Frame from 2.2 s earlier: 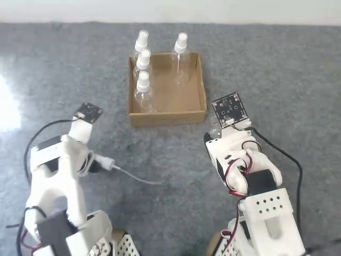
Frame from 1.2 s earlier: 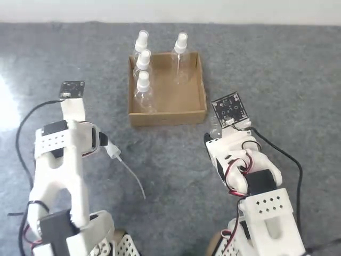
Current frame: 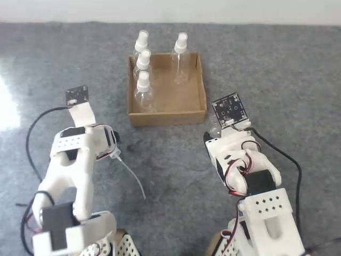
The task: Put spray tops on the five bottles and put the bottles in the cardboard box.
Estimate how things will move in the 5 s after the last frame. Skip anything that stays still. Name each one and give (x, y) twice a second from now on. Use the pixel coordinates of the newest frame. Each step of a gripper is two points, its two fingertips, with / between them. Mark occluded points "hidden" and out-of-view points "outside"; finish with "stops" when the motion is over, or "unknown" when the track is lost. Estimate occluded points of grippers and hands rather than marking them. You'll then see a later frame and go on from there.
white spray top with tube: (117, 156) (107, 158) (97, 160) (88, 160) (80, 158) (72, 155) (66, 144) (69, 129) (79, 123) (84, 122) (90, 122)
clear plastic bottle: (220, 137) (220, 137) (220, 137) (220, 137) (217, 137) (215, 138) (216, 137) (216, 137) (206, 139) (192, 145) (177, 152)
left gripper: (105, 142)/(118, 137) (97, 141)/(109, 136) (88, 141)/(100, 135) (79, 140)/(91, 133) (66, 135)/(78, 127) (54, 131)/(66, 122) (37, 117)/(48, 110) (41, 109)/(53, 102) (45, 105)/(59, 99) (50, 104)/(64, 98) (55, 103)/(68, 97)
right gripper: (206, 132)/(230, 125) (206, 132)/(230, 125) (206, 132)/(230, 125) (205, 133)/(230, 125) (203, 134)/(227, 126) (200, 135)/(224, 126) (201, 133)/(225, 125) (201, 133)/(225, 125) (191, 136)/(214, 127) (176, 145)/(196, 132) (161, 154)/(179, 136)

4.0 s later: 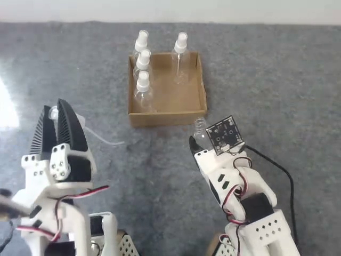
white spray top with tube: (79, 123) (84, 122) (90, 122) (96, 122) (103, 123) (114, 124) (125, 128) (136, 132) (145, 136) (149, 139) (152, 142)
clear plastic bottle: (206, 139) (192, 145) (177, 152) (168, 155) (167, 156) (164, 158) (165, 158) (166, 157) stops
left gripper: (45, 105)/(59, 99) (50, 104)/(64, 98) (55, 103)/(68, 97) (62, 102)/(75, 97) (71, 101)/(84, 96) (87, 101)/(100, 98) (103, 105)/(116, 103) (118, 109)/(130, 108) (131, 113)/(144, 114) (137, 118)/(155, 120) (143, 123)/(165, 126)
right gripper: (191, 136)/(214, 127) (176, 145)/(196, 132) (161, 154)/(179, 136) (151, 158)/(168, 138) (150, 158)/(166, 138) (147, 162)/(162, 141) (147, 161)/(163, 141) (148, 159)/(164, 140) (149, 158)/(166, 139) stops

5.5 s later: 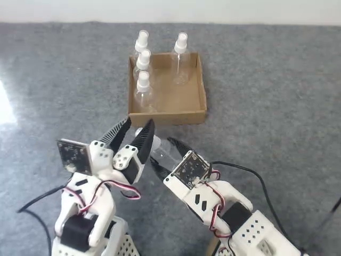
white spray top with tube: (152, 142) (152, 142) (152, 142) (152, 142) (152, 142) (152, 142) (151, 140) (149, 133) (136, 137) (136, 144) (143, 143)
clear plastic bottle: (168, 155) (168, 155) (168, 155) (168, 155) (168, 155) (168, 155) (167, 154) (165, 148) (153, 150) (149, 154) (152, 152)
left gripper: (129, 116)/(152, 119) (108, 112)/(131, 110) (121, 115)/(141, 116) (137, 120)/(154, 123) (133, 120)/(150, 122) (115, 115)/(131, 114) (98, 111)/(114, 108) (86, 112)/(102, 107) (85, 112)/(100, 107) (103, 113)/(118, 111) (115, 114)/(131, 114)
right gripper: (150, 156)/(168, 138) (150, 156)/(168, 138) (150, 156)/(168, 138) (150, 157)/(168, 138) (151, 157)/(168, 138) (150, 156)/(168, 138) (149, 155)/(167, 136) (145, 147)/(164, 128) (131, 151)/(150, 128) (128, 158)/(145, 133) (132, 157)/(149, 132)

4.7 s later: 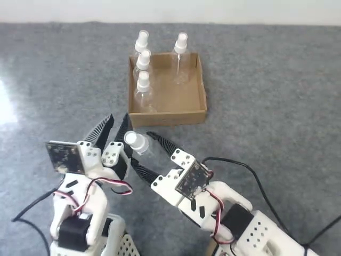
white spray top with tube: (140, 143) (145, 143) (149, 143) (156, 138) (168, 129) (182, 117) (192, 105) (189, 88) (183, 74) (182, 71) (181, 72)
clear plastic bottle: (149, 153) (153, 152) (158, 150) (165, 146) (176, 139) (187, 127) (194, 116) (190, 101) (186, 90) stops
left gripper: (111, 114)/(127, 113) (117, 115)/(133, 115) (114, 114)/(130, 114) (91, 113)/(107, 111) (65, 121)/(80, 116) (69, 122)/(83, 117) (72, 123)/(85, 118) stops
right gripper: (129, 157)/(147, 132) (133, 157)/(150, 131) (138, 154)/(155, 130) (146, 146)/(165, 127) (157, 137)/(178, 119) (169, 125)/(192, 110) (177, 111)/(201, 99) (173, 95)/(198, 83) (169, 84)/(195, 73) (170, 81)/(195, 72) (171, 83)/(195, 75)

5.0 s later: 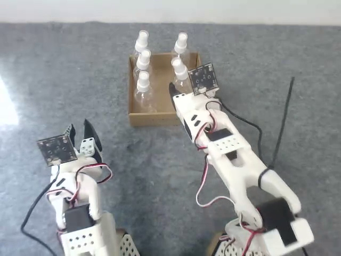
white spray top with tube: (181, 72) (177, 74) (176, 71) (180, 70) (184, 68) (188, 68) (190, 72) stops
clear plastic bottle: (185, 88) (182, 90) (181, 88) (184, 87) (186, 86) (189, 86) (190, 90) stops
right gripper: (171, 83)/(195, 75) (168, 85)/(192, 77) (167, 83)/(191, 75) (171, 82)/(194, 75) (174, 82)/(197, 76) (177, 82)/(200, 76) (177, 86)/(201, 80) (177, 91)/(202, 84) (181, 96)/(203, 89) (184, 99)/(201, 93) (187, 99)/(196, 97)

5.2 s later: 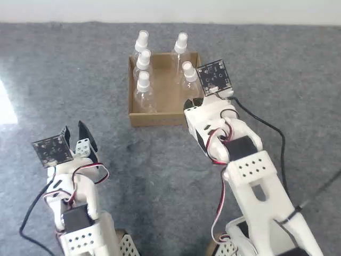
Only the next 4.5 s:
left gripper: (66, 125)/(80, 120) (67, 125)/(81, 120) (71, 124)/(84, 119) (71, 124)/(84, 119) (70, 124)/(84, 119) (71, 124)/(84, 119) (71, 125)/(85, 120) (72, 125)/(86, 121) (72, 125)/(85, 121) (74, 127)/(87, 124)
right gripper: (189, 99)/(194, 99) (192, 98)/(198, 98) (197, 99)/(202, 99) (210, 96)/(215, 95) (228, 96)/(234, 96) (238, 103)/(244, 104) (234, 113)/(239, 114) (226, 130)/(231, 130) (225, 144)/(230, 145) (225, 156)/(230, 156)

